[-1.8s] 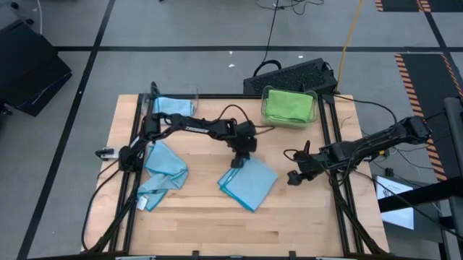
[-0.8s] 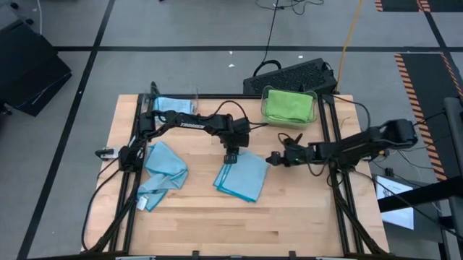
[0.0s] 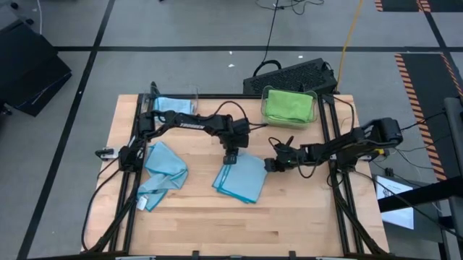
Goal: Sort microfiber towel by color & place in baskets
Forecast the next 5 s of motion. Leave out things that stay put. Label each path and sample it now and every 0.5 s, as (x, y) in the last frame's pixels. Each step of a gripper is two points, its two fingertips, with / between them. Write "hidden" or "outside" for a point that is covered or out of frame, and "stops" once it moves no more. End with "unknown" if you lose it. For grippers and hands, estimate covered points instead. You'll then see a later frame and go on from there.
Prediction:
folded blue towel: (241, 177) (242, 177) (242, 177) (241, 177) (241, 177) (242, 178) (241, 179) (238, 179) (237, 180) (241, 170) (245, 161)
robot's left gripper: (236, 154)/(236, 154) (236, 153)/(236, 154) (237, 153)/(237, 153) (236, 153)/(236, 153) (237, 153)/(237, 153) (237, 154)/(237, 155) (237, 154)/(237, 154) (238, 154)/(238, 154) (238, 154)/(238, 154) (244, 147)/(244, 147) (247, 139)/(247, 139)
robot's right gripper: (265, 168)/(265, 168) (266, 164)/(273, 165) (265, 158)/(269, 159) (265, 164)/(268, 163) (265, 166)/(270, 166) (265, 161)/(271, 160) (263, 170)/(267, 168) (267, 174)/(271, 172) (270, 175)/(271, 174) (272, 168)/(272, 168) (274, 161)/(274, 161)

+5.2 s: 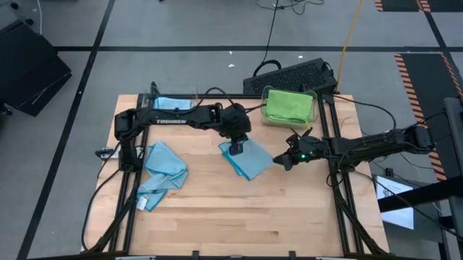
folded blue towel: (247, 157) (246, 157) (246, 157) (248, 158) (259, 169) (269, 187) (261, 171) (258, 175) (258, 178) stops
robot's left gripper: (247, 139)/(247, 139) (247, 139)/(247, 139) (247, 139)/(247, 139) (247, 139)/(247, 139) (257, 163)/(257, 163) (258, 171)/(258, 171) (251, 157)/(251, 157) (247, 167)/(247, 167) (246, 175)/(246, 176) (244, 179)/(244, 184) (244, 174)/(245, 182)
robot's right gripper: (273, 160)/(275, 159) (272, 156)/(276, 148) (270, 162)/(273, 154) (267, 159)/(267, 158) (277, 167)/(277, 167) (286, 175)/(286, 175) (279, 157)/(279, 157) (275, 170)/(275, 169) (274, 177)/(274, 177) (273, 183)/(274, 178) (266, 181)/(267, 176)

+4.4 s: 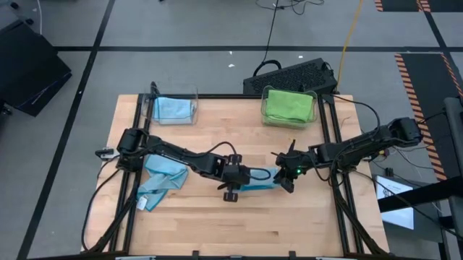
folded blue towel: (258, 179) (258, 178) (257, 179) (256, 177) (256, 177) (256, 177) (255, 177) (258, 178) (256, 178) (257, 178) (260, 170)
robot's left gripper: (243, 178)/(243, 182) (242, 177)/(242, 185) (248, 173)/(248, 174) (240, 167)/(240, 169) (250, 157)/(251, 160) (247, 163)/(250, 170) (252, 173)/(253, 173) (252, 177)/(252, 178) (252, 177)/(252, 178) (251, 177)/(251, 179) (249, 148)/(252, 159)
robot's right gripper: (273, 182)/(274, 179) (269, 184)/(269, 178) (266, 174)/(267, 172) (267, 169)/(267, 169) (270, 167)/(271, 166) (278, 170)/(282, 169) (276, 175)/(285, 175) (268, 175)/(276, 176) (260, 175)/(265, 175) (262, 175)/(263, 175) (266, 169)/(266, 168)

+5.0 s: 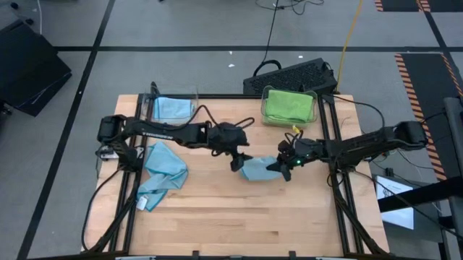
folded blue towel: (260, 169) (258, 163) (259, 162) (256, 159) (233, 145) (194, 117) (176, 102) (174, 105) stops
robot's left gripper: (249, 146)/(252, 159) (256, 154)/(256, 163) (256, 154)/(257, 164) (254, 159)/(254, 160) (228, 152)/(228, 153) (187, 122)/(187, 122) (165, 101)/(165, 102) (167, 108)/(167, 108) (166, 105)/(167, 107) (163, 106)/(164, 110) (160, 92)/(163, 104)
robot's right gripper: (266, 168)/(266, 167) (264, 162)/(264, 161) (264, 161)/(264, 160) (263, 160)/(263, 159) (262, 159)/(263, 152) (262, 159)/(265, 151) (263, 161)/(265, 156) (264, 159)/(265, 157) (264, 159)/(265, 158) (265, 166)/(265, 164) (267, 173)/(267, 171)

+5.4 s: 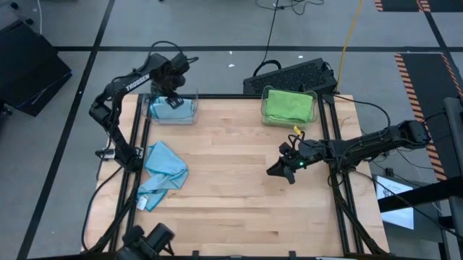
robot's left gripper: (164, 94)/(170, 101) (170, 107)/(170, 108) (174, 101)/(175, 101) (172, 96)/(173, 96) (167, 104)/(168, 104) (166, 99)/(166, 100) (166, 119)/(166, 119) (168, 147)/(173, 150) (179, 166)/(189, 173) (184, 172)/(193, 177) (181, 167)/(188, 173)
robot's right gripper: (267, 173)/(267, 172) (267, 173)/(267, 172) (267, 174)/(268, 172) (268, 174)/(268, 172) (267, 173)/(268, 171) (268, 174)/(268, 173) (268, 174)/(268, 173) (269, 178)/(269, 176) (274, 186)/(274, 185) stops

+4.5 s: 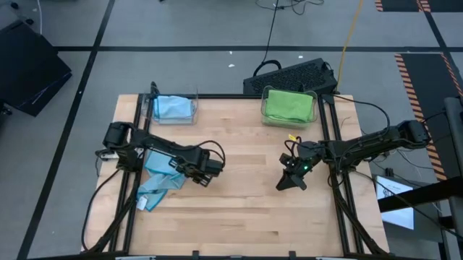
blue towel with white tag: (163, 176) (163, 176) (162, 176) (168, 177) (200, 176) (229, 168) (225, 157) (225, 162) (227, 151) (225, 147) (222, 143)
robot's left gripper: (184, 172)/(193, 177) (181, 167)/(188, 173) (181, 169)/(186, 173) (183, 167)/(184, 167) (210, 155)/(210, 155) (220, 152)/(220, 153) (223, 146)/(223, 146) (224, 145)/(224, 145) (214, 131)/(214, 132) (213, 134)/(213, 134) (217, 111)/(217, 112)
robot's right gripper: (277, 189)/(276, 188) (277, 189)/(276, 187) (276, 188)/(276, 187) (277, 189)/(276, 188) (264, 165)/(263, 164) (251, 142)/(249, 137) (228, 146)/(228, 139) (226, 141)/(226, 140) (230, 135)/(230, 135) (231, 137)/(231, 136) (248, 137)/(249, 133)

